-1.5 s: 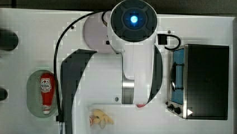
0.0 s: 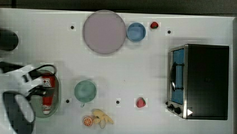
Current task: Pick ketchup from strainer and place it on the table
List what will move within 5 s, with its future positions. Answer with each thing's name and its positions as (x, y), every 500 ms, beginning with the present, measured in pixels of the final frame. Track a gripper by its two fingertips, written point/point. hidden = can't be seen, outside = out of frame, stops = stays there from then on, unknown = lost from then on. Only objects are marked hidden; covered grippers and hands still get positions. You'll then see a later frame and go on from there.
red ketchup bottle: (47, 92) (47, 92) (47, 92) (48, 92) (49, 92) (43, 95) (36, 96) (52, 81) hidden hidden (136, 75)
robot gripper: (39, 92)/(53, 93) (23, 95)/(37, 94) (35, 92)/(51, 92) (41, 91)/(56, 91) (43, 91)/(55, 91) (37, 93)/(49, 94) (30, 95)/(43, 95) (46, 77)/(60, 78) (89, 56)/(104, 56) (138, 55)/(152, 55) (131, 71)/(144, 72)

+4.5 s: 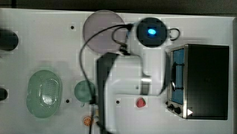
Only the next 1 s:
red ketchup bottle: hidden (136, 75) (126, 76)
robot gripper: (138, 55)/(153, 55) (131, 70)/(144, 71) (120, 74)/(132, 75)

